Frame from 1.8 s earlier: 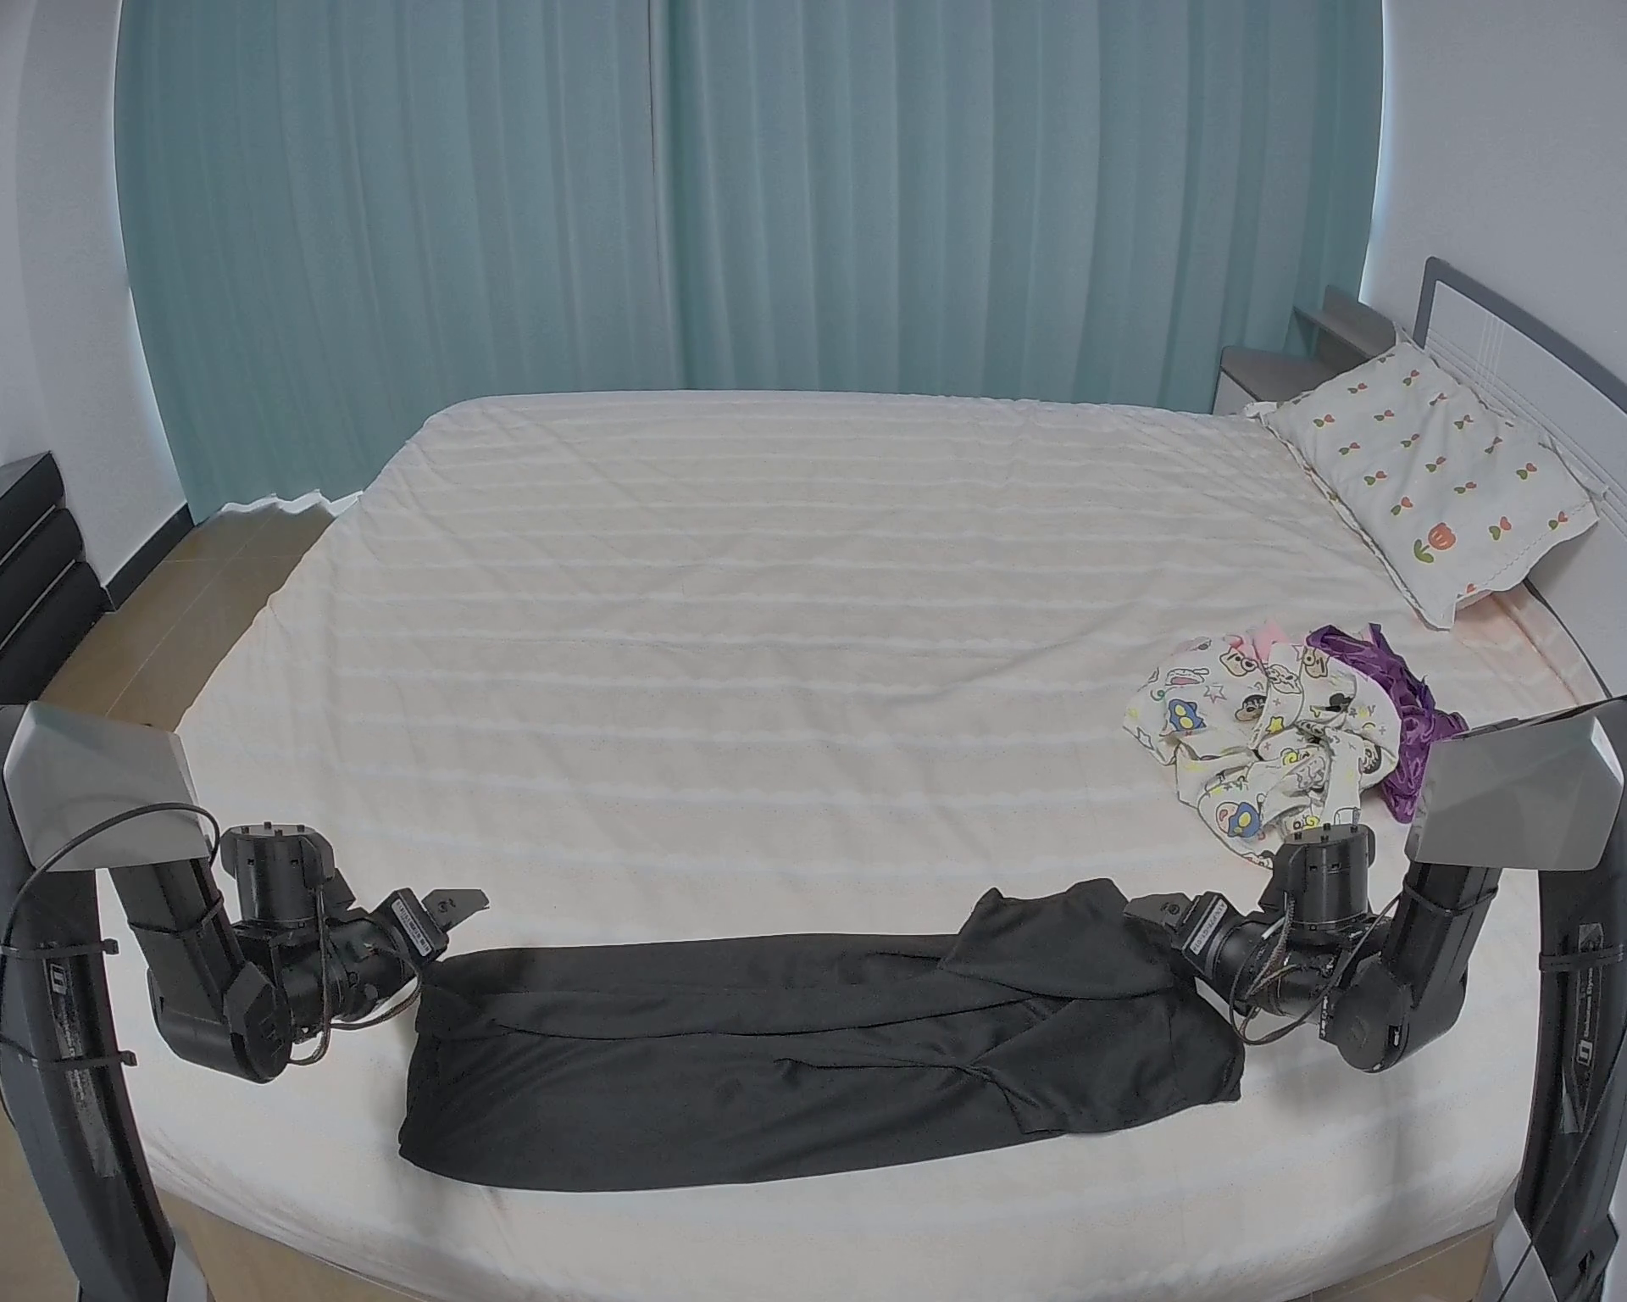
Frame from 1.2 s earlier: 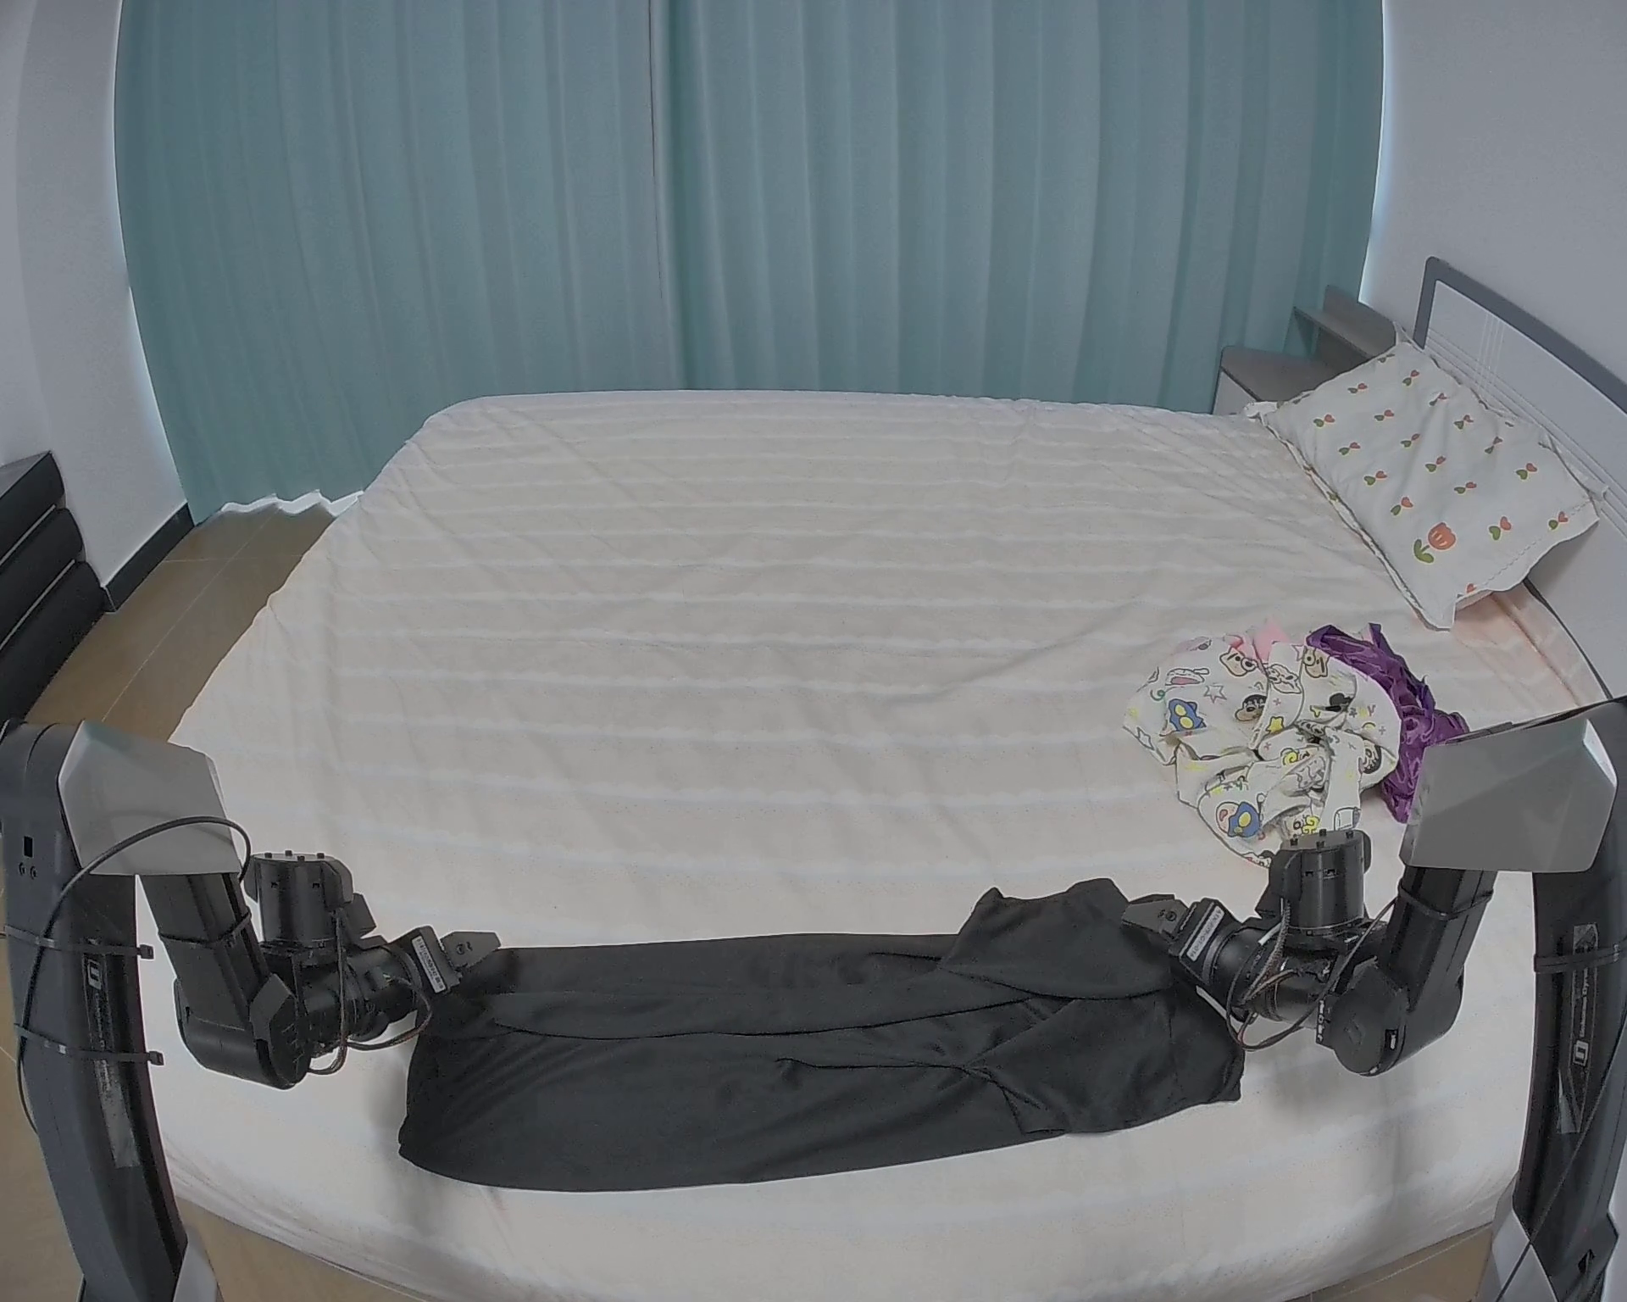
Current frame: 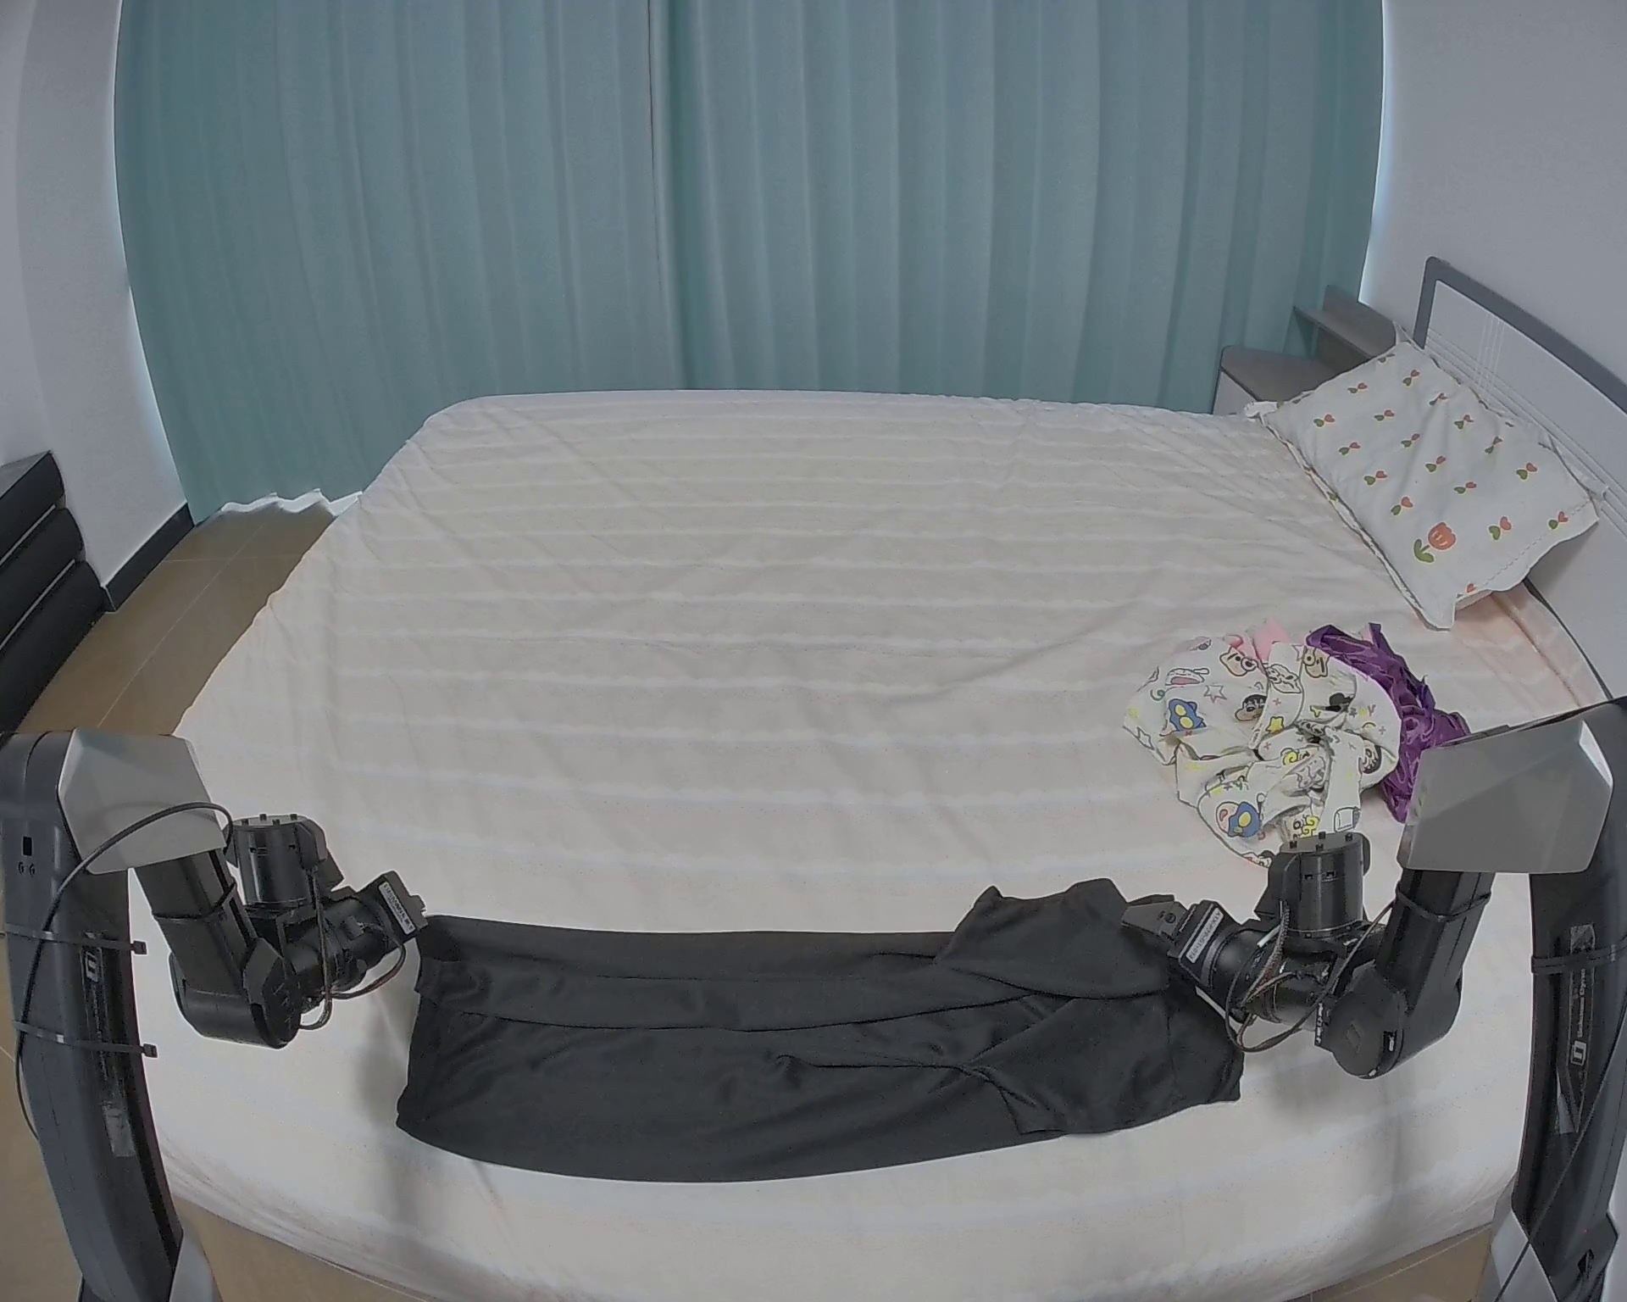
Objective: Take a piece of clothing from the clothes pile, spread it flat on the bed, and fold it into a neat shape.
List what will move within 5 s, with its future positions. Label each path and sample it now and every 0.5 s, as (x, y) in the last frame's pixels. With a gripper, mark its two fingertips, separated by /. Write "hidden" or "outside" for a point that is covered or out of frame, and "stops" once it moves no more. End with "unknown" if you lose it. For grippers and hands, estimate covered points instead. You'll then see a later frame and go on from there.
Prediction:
robot's left gripper: (413, 905)/(417, 902) (385, 922)/(453, 872) (432, 903)/(512, 854) (447, 1010)/(535, 964) (425, 1052)/(518, 1015) (410, 1012)/(502, 970) (423, 1022)/(501, 988) (437, 1010)/(442, 1007) (407, 992)/(412, 989) stops
robot's right gripper: (1130, 914)/(1193, 973) (1130, 918)/(1193, 976) (1129, 918)/(1193, 976) (1130, 916)/(1194, 975) (1130, 916)/(1193, 975) (1130, 916)/(1194, 974) (1131, 912)/(1194, 970) (1131, 910)/(1195, 968) (1101, 930)/(1170, 985) (1088, 943)/(1159, 998) (1093, 937)/(1141, 974)

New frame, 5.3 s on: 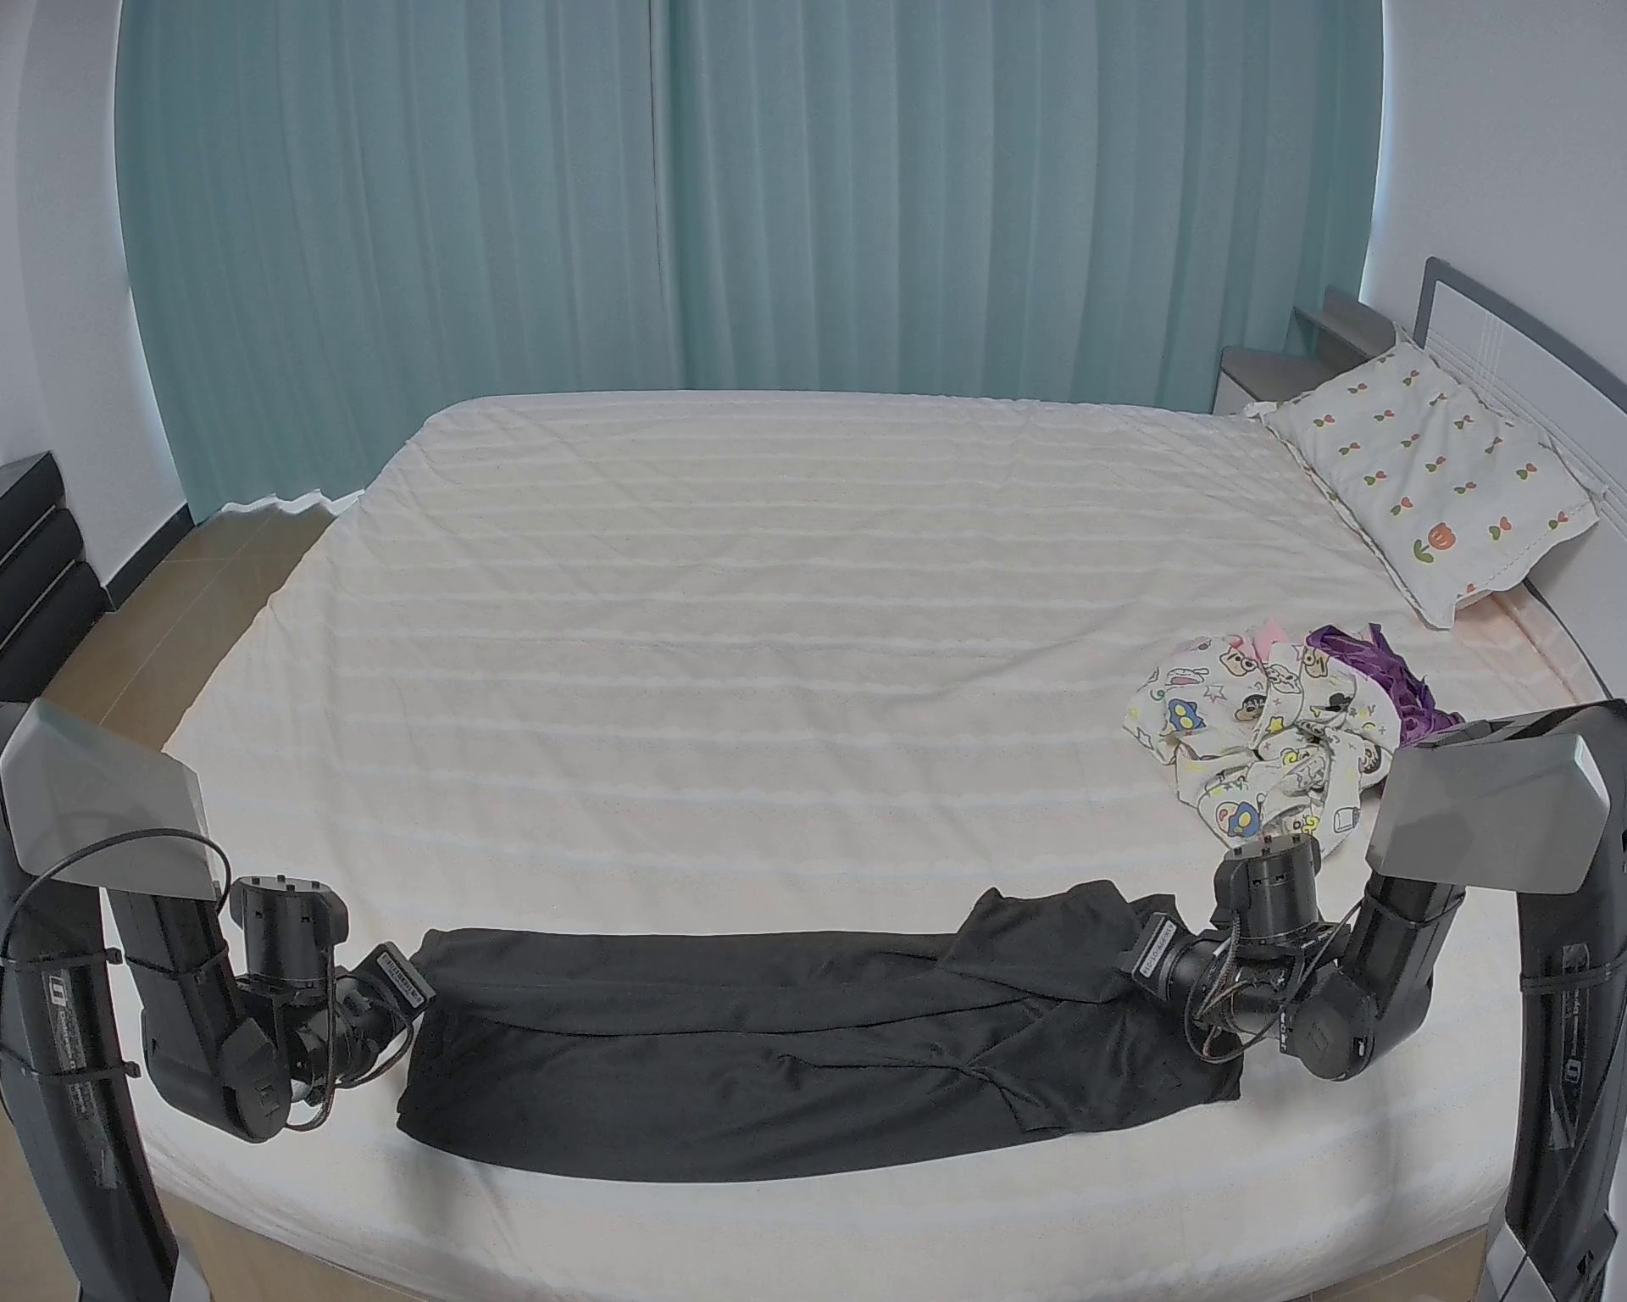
robot's left gripper: (407, 990)/(411, 987) (407, 991)/(411, 987) (407, 990)/(411, 986) (407, 990)/(411, 986) (407, 990)/(410, 986) (407, 991)/(411, 987) (407, 990)/(411, 987) (406, 981)/(410, 977) (379, 870)/(382, 865) (405, 958)/(409, 954) (419, 1002)/(423, 999)
robot's right gripper: (1121, 959)/(1126, 962) (1121, 958)/(1148, 978) (1099, 912)/(1170, 970) (1071, 921)/(1148, 974) (1043, 982)/(1125, 1027) (1047, 959)/(1126, 1010) (1082, 950)/(1133, 986) (1122, 934)/(1127, 938) (1150, 841)/(1153, 845) (1158, 928)/(1163, 931) (1156, 966)/(1160, 969)

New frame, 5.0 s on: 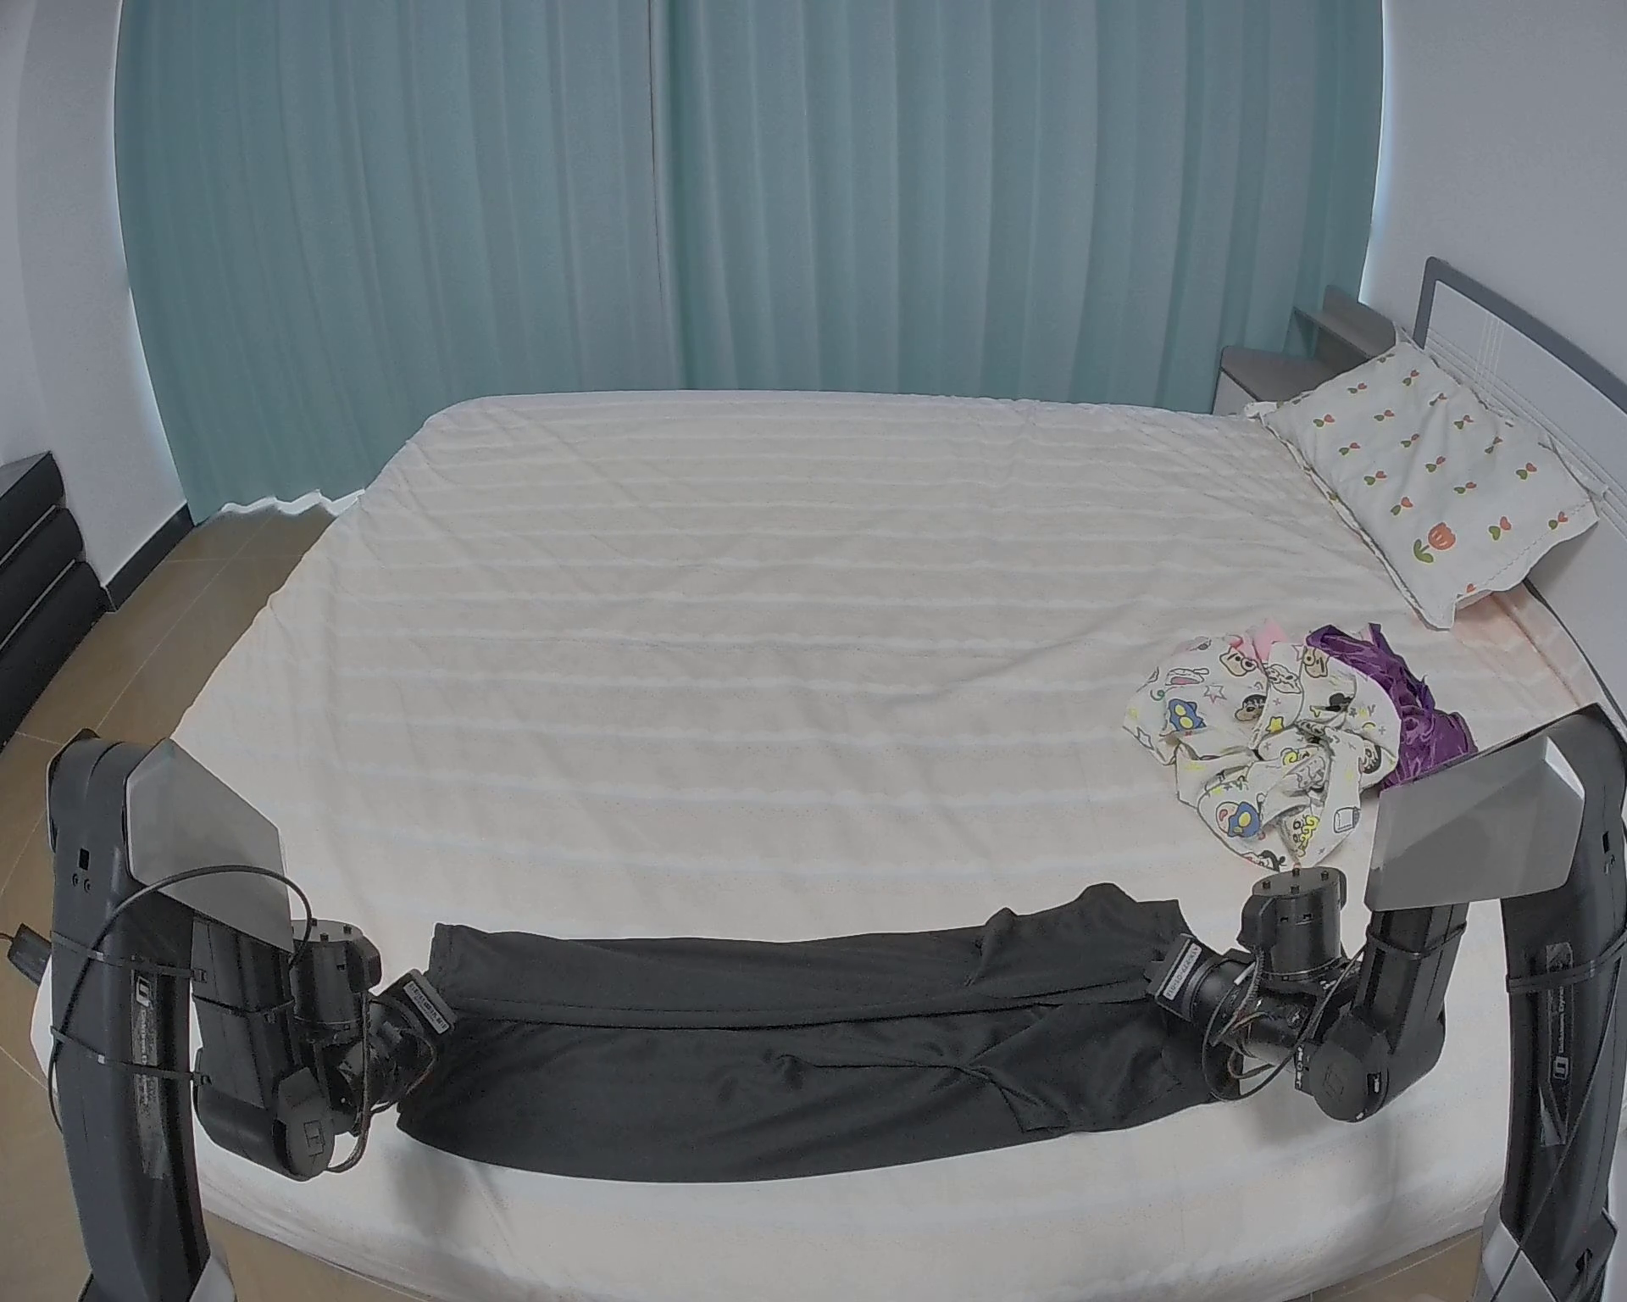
black garment: (813, 1043) (813, 1045) (813, 1045) (813, 1045) (813, 1045) (813, 1045) (813, 1045) (807, 1041) (768, 1031) (721, 1028) (721, 1033)
robot's left gripper: (419, 1002)/(423, 999) (382, 1059)/(460, 1006) (361, 967)/(431, 905) (403, 977)/(490, 951) (421, 1013)/(510, 996) (420, 1008)/(510, 994) (455, 1013)/(518, 1005) (463, 991)/(471, 990) (395, 955)/(403, 953) (350, 943)/(356, 940) (378, 953)/(385, 950)
robot's right gripper: (1156, 966)/(1160, 969) (1122, 949)/(1195, 993) (1139, 912)/(1205, 968) stops

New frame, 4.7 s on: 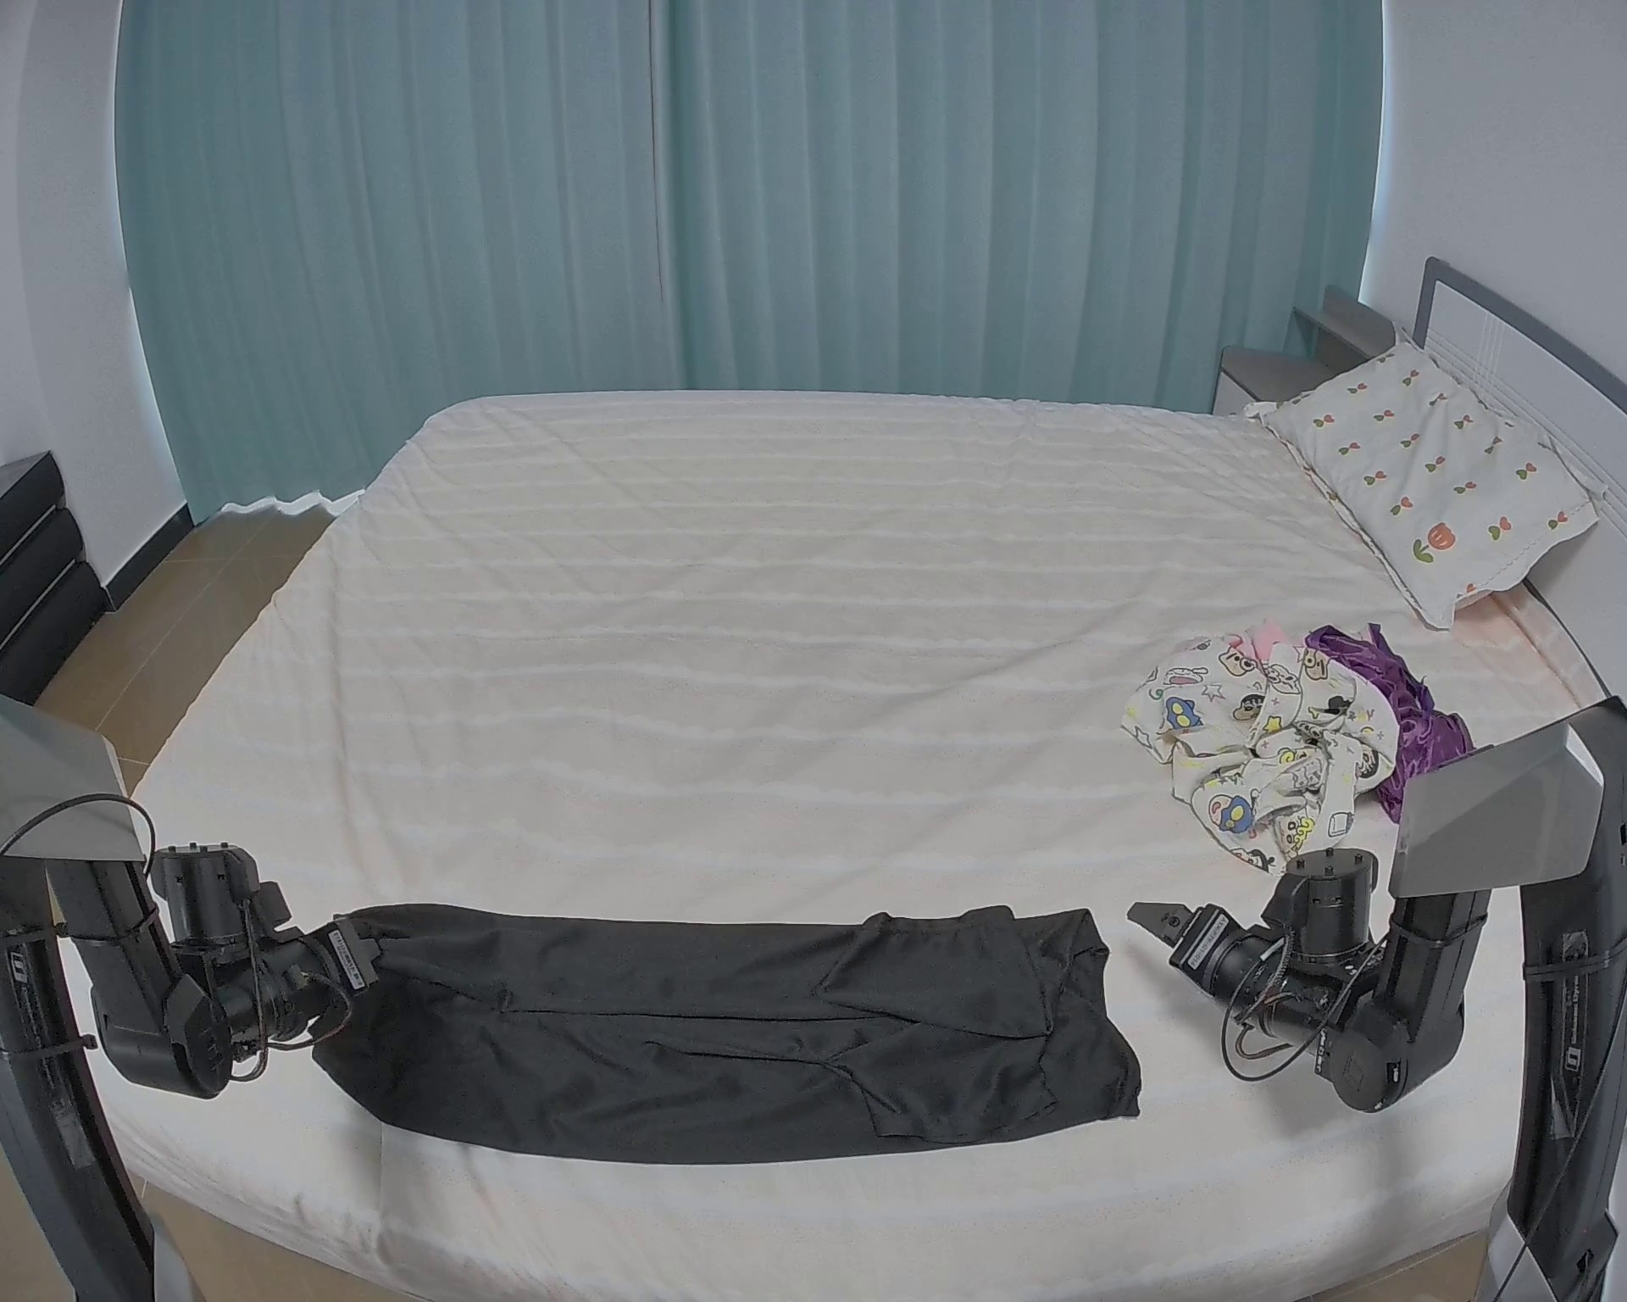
black garment: (725, 1030) (719, 1035) (718, 1039) (719, 1043) (719, 1043) (727, 1043) (738, 1043) (699, 1043) (636, 1040) (564, 1035) (564, 1039)
robot's left gripper: (364, 950)/(370, 947) (380, 953)/(387, 950) (347, 979)/(428, 947) (352, 989)/(414, 975) (374, 977)/(381, 976) (399, 952)/(406, 951) (464, 966)/(472, 966) (531, 979)/(539, 979) (600, 990)/(609, 991) (659, 976)/(668, 975) (655, 991)/(771, 967)

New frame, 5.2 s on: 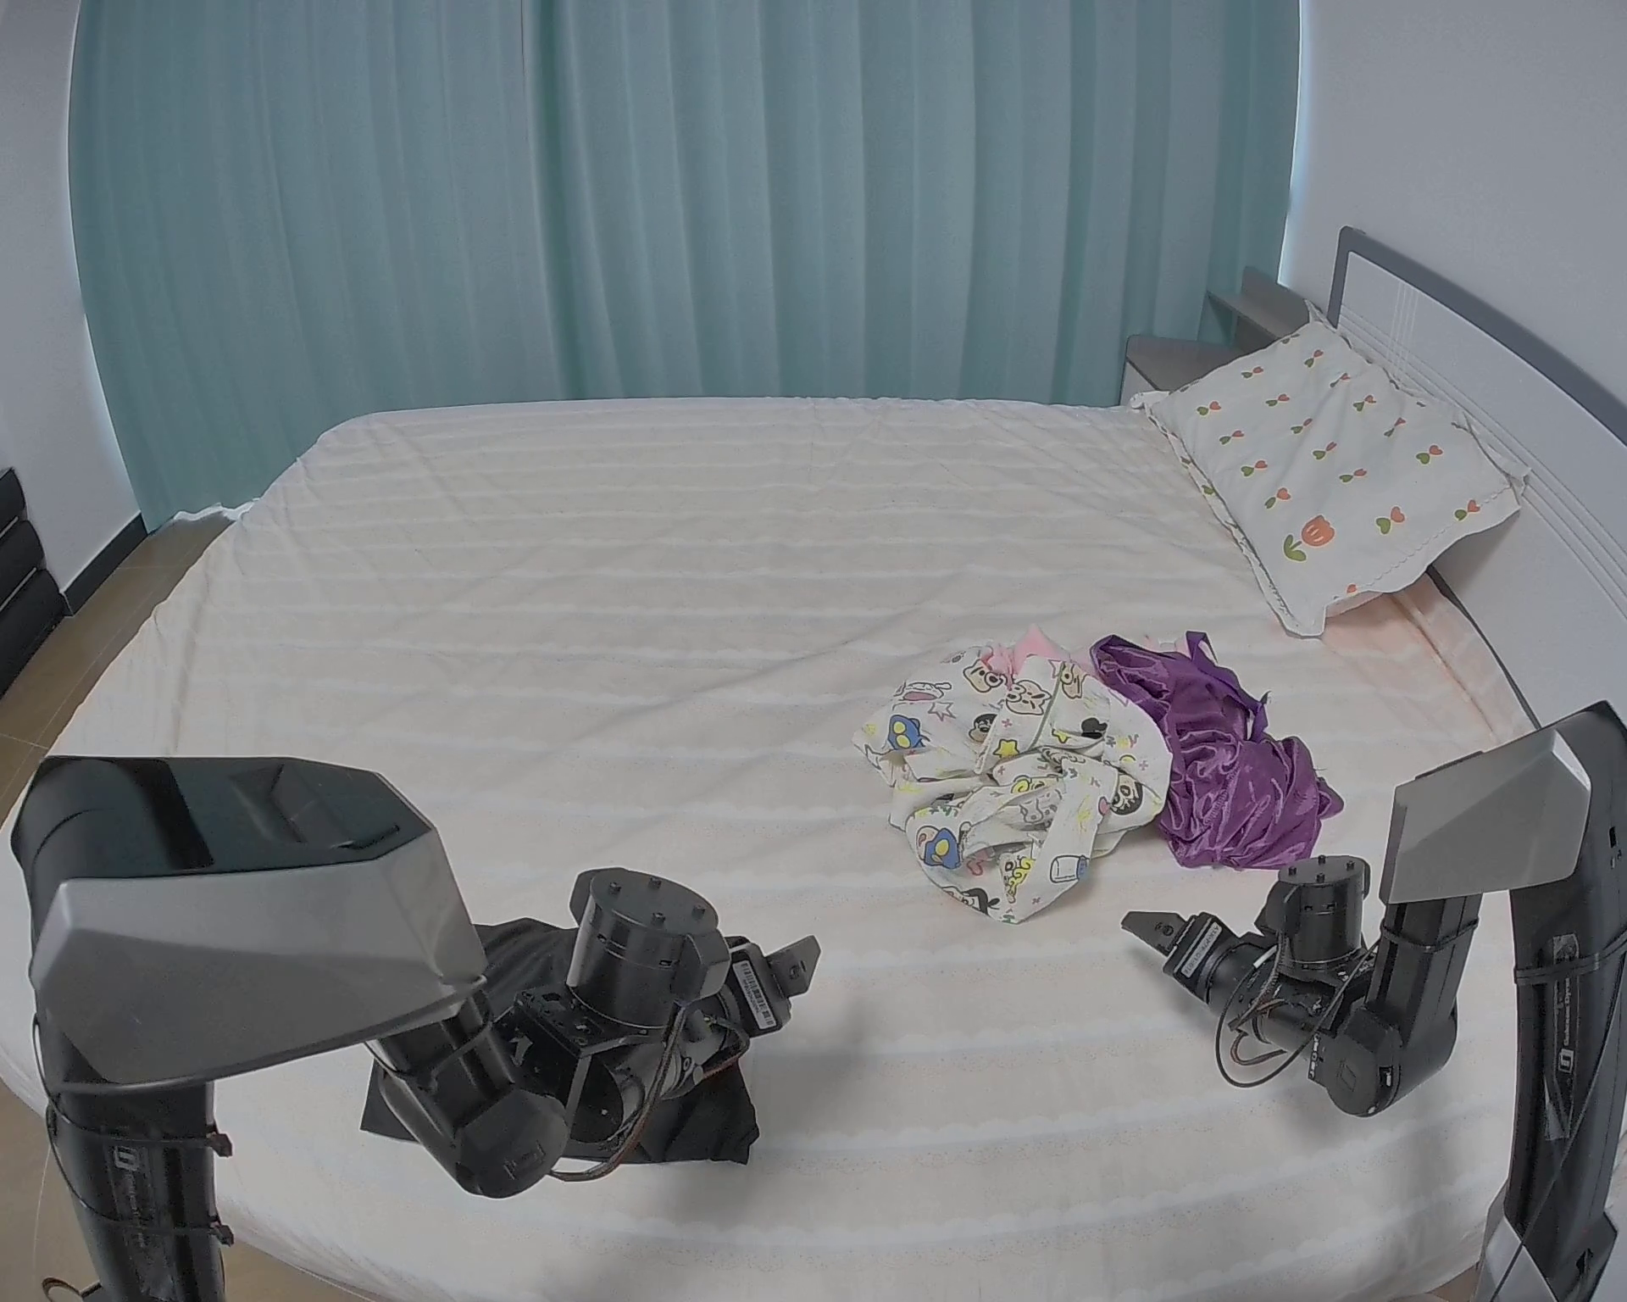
black garment: (564, 1040) (567, 1029) (569, 1019) (572, 1003) (576, 983) (595, 979) (685, 981) (794, 986) (877, 997) stops
robot's left gripper: (684, 981)/(803, 943) (598, 1035)/(707, 976) (572, 1095)/(670, 1028) (572, 1112)/(669, 1046) (550, 1103)/(643, 1033) (523, 1097)/(609, 1023) (504, 1080)/(578, 998) (488, 1077)/(557, 991) (505, 1125)/(567, 1034) (502, 1137)/(565, 1048) (502, 1141)/(564, 1051)
robot's right gripper: (1130, 918)/(1195, 974) (1129, 919)/(1193, 974) (1116, 919)/(1181, 974) (1101, 937)/(1169, 988) (1102, 938)/(1170, 989) (1100, 943)/(1169, 992) (1084, 957)/(1158, 1002) (1019, 976)/(1111, 1000) (943, 988)/(1059, 988) (938, 1003)/(1056, 981) (1036, 988)/(1149, 980)

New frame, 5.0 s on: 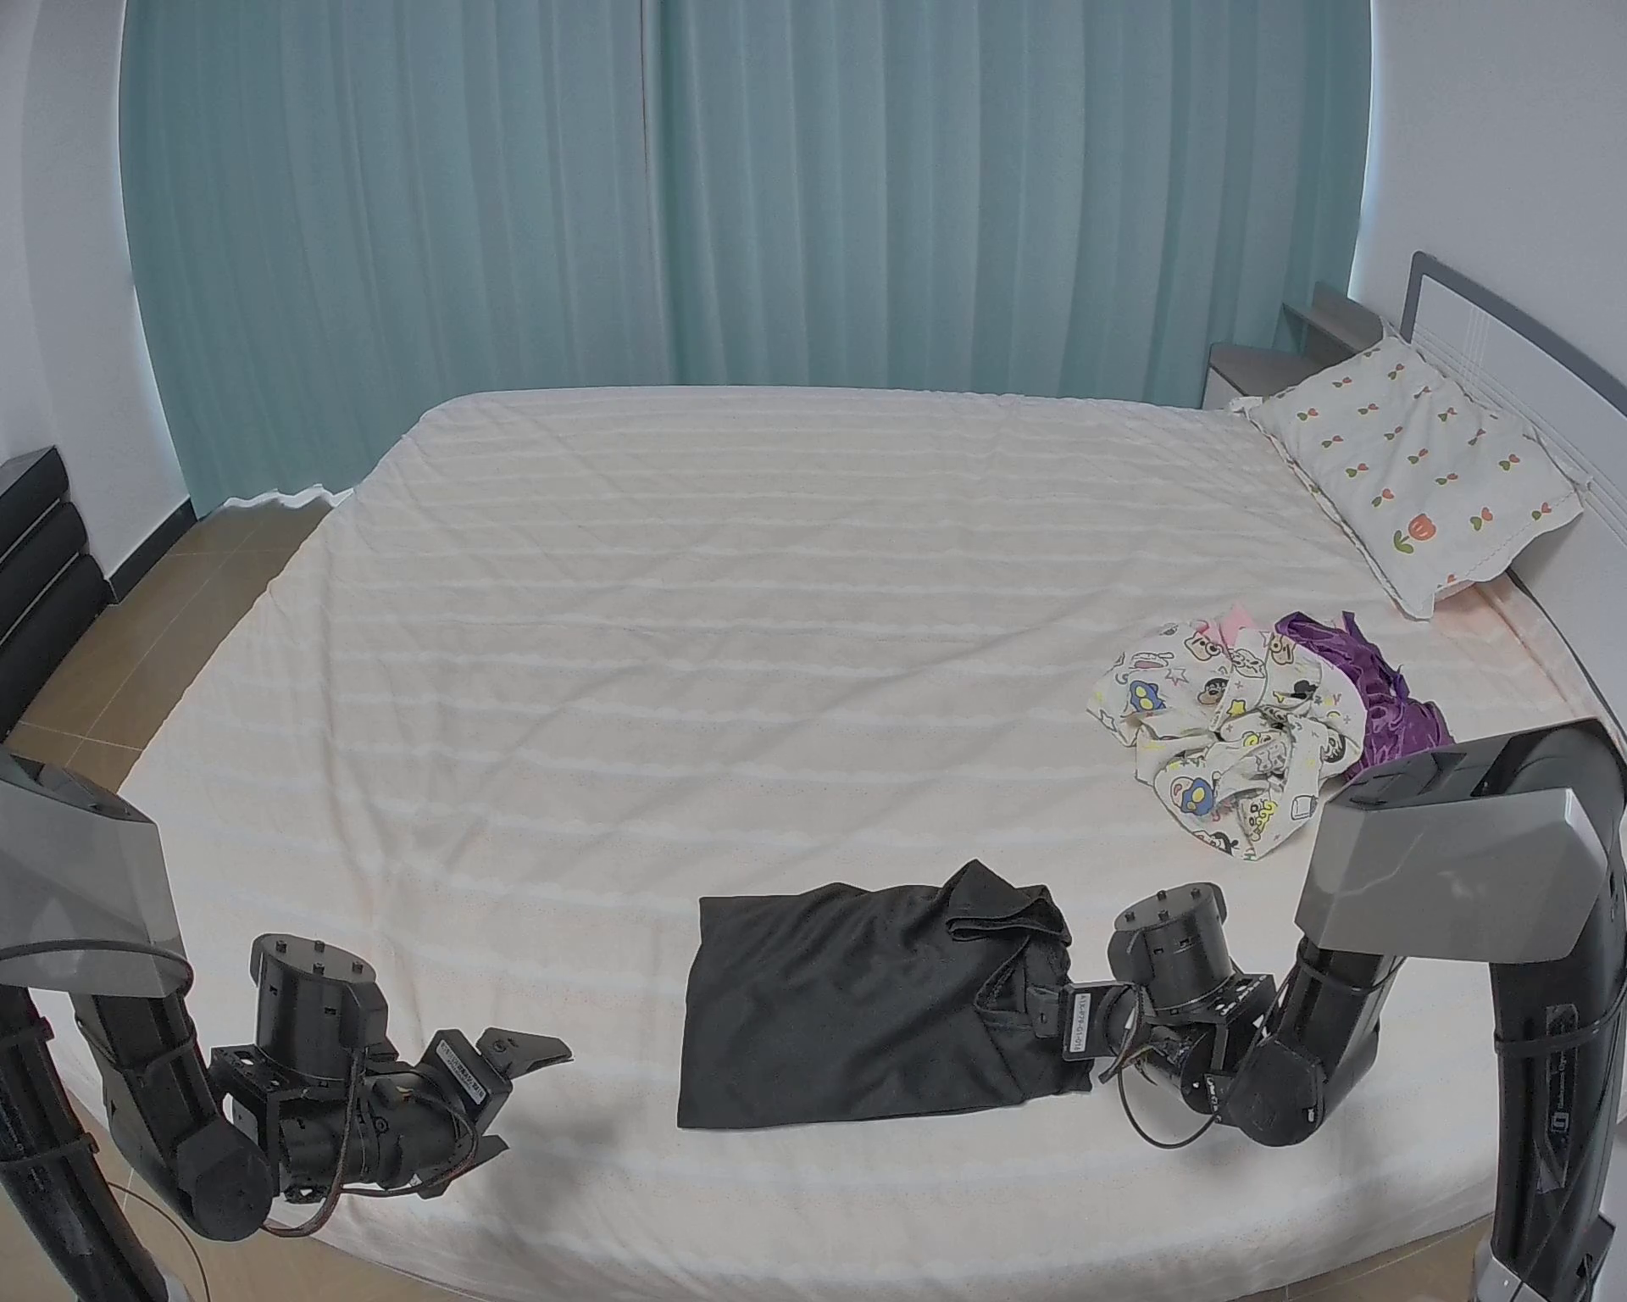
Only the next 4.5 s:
robot's right gripper: (1036, 988)/(1149, 980) (1084, 981)/(1192, 995) (1081, 943)/(1181, 972) (993, 998)/(1107, 980) (1046, 1001)/(1157, 976) (1123, 995)/(1233, 980) (1045, 906)/(1155, 900) (997, 913)/(1102, 889) (1083, 852)/(1181, 851) (1112, 848)/(1205, 863)

